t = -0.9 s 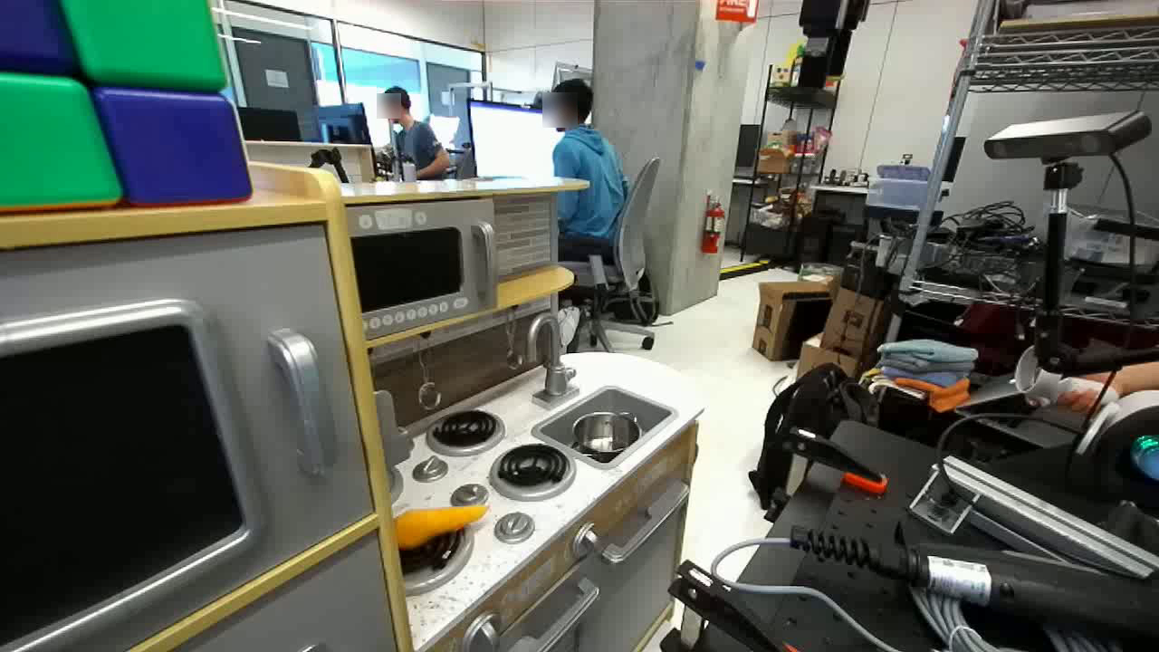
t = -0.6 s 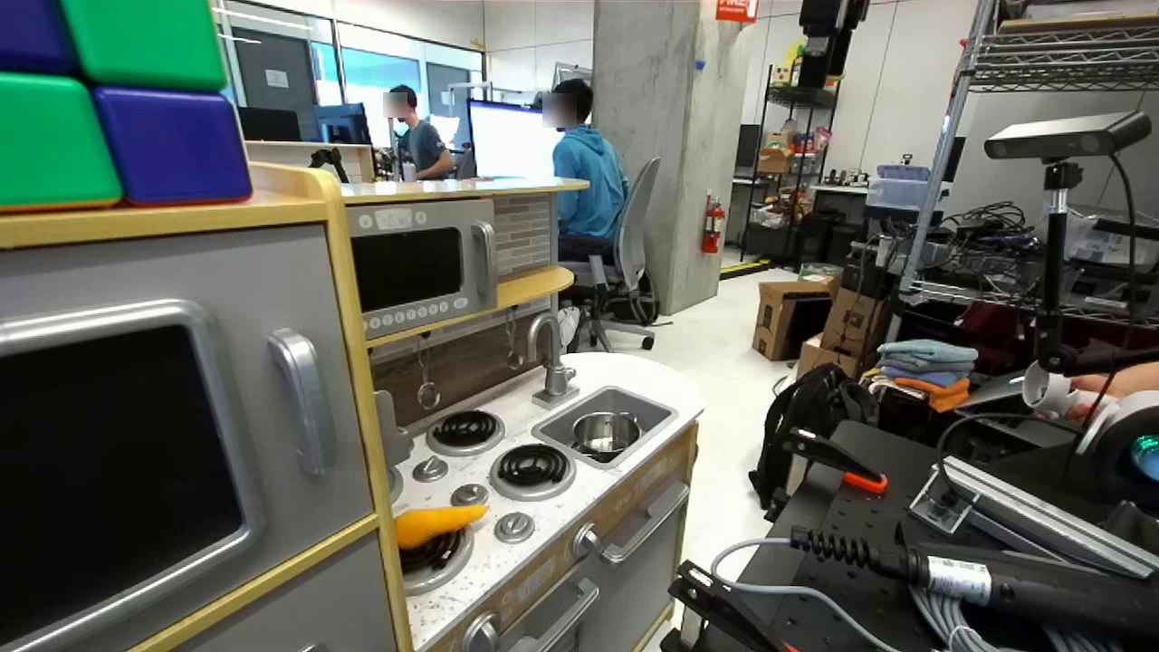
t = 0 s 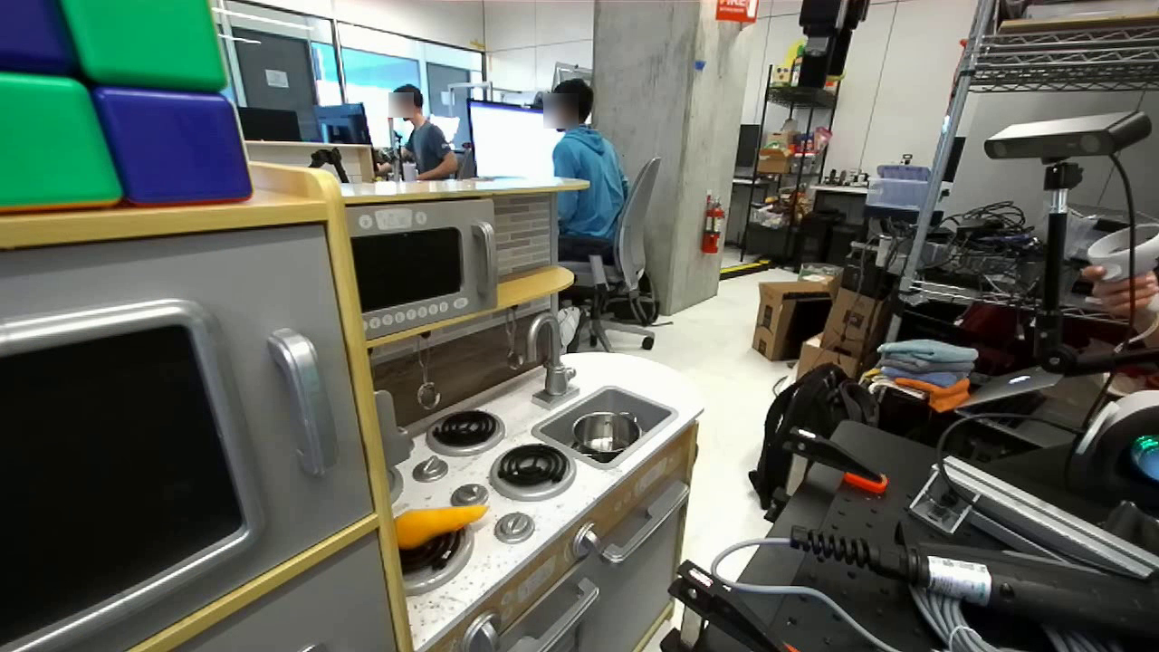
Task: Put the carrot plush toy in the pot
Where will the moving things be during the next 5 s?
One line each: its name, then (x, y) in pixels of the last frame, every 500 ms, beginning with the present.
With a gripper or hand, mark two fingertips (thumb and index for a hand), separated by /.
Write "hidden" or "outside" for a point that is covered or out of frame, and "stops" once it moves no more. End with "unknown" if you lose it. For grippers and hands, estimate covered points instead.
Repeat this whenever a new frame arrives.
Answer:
human hand: (1106, 264)/(1081, 273) (1125, 263)/(1100, 271) (1097, 324)/(1061, 337) (1042, 366)/(1017, 386) (1077, 296)/(1054, 317) outside outside (1146, 335)/(1130, 348) (1148, 304)/(1132, 315) (1095, 364)/(1063, 383) (1092, 356)/(1056, 377)
gripper: (830, 75)/(812, 88) (830, 75)/(812, 88) (803, 74)/(774, 82) (682, 178)/(651, 197) (620, 242)/(615, 267) (626, 252)/(632, 278) (648, 322)/(680, 354) (564, 394)/(568, 441) (546, 394)/(539, 440) (485, 410)/(469, 459) (443, 461)/(416, 507)

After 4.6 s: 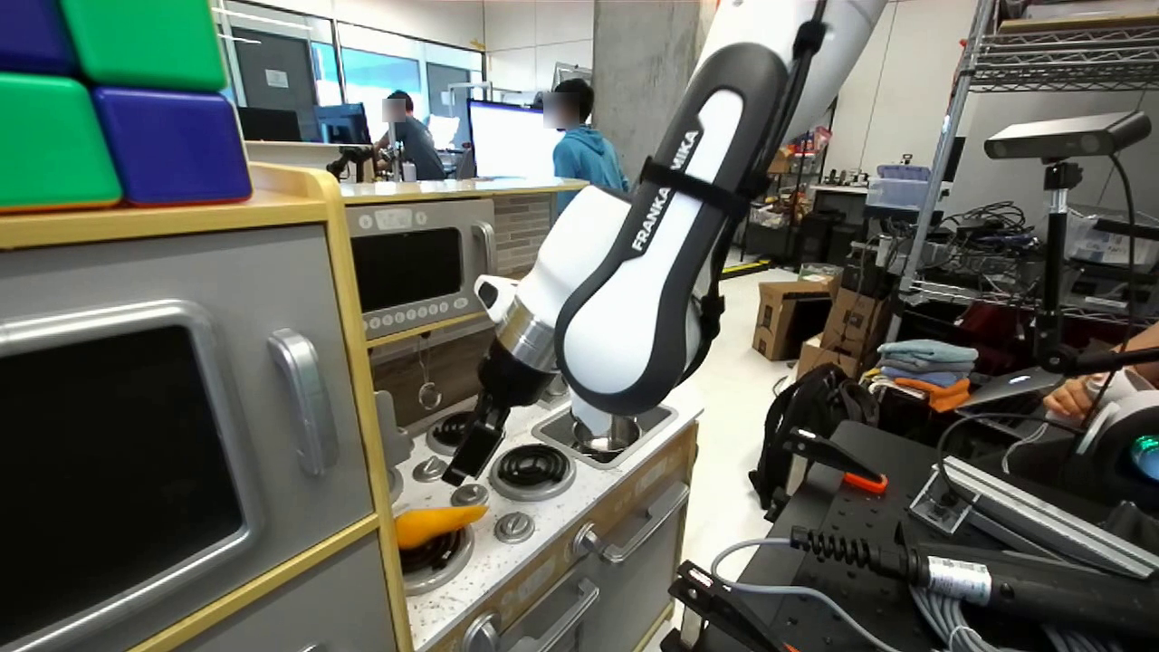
orange carrot plush toy: (426, 527) (426, 527) (426, 527) (426, 527) (426, 519) (426, 510) (442, 433) (535, 419) (575, 392) (599, 384) (598, 417)
human hand: (1083, 379)/(1047, 400) (1095, 351)/(1058, 371) (1107, 322)/(1069, 342) (1117, 331)/(1082, 347) (1117, 311)/(1080, 333) (1117, 289)/(1078, 318) (1123, 295)/(1099, 324) (1124, 299)/(1103, 324) (1124, 284)/(1102, 301) (1129, 292)/(1108, 310) (1125, 279)/(1101, 286)
gripper: (474, 427)/(455, 476) (441, 460)/(415, 504) (441, 462)/(416, 507) (451, 478)/(433, 530) (432, 506)/(409, 558) (409, 497)/(398, 515) (434, 432)/(427, 437) (533, 419)/(527, 422) (573, 389)/(566, 389) (606, 379)/(599, 379) (610, 387)/(583, 385)

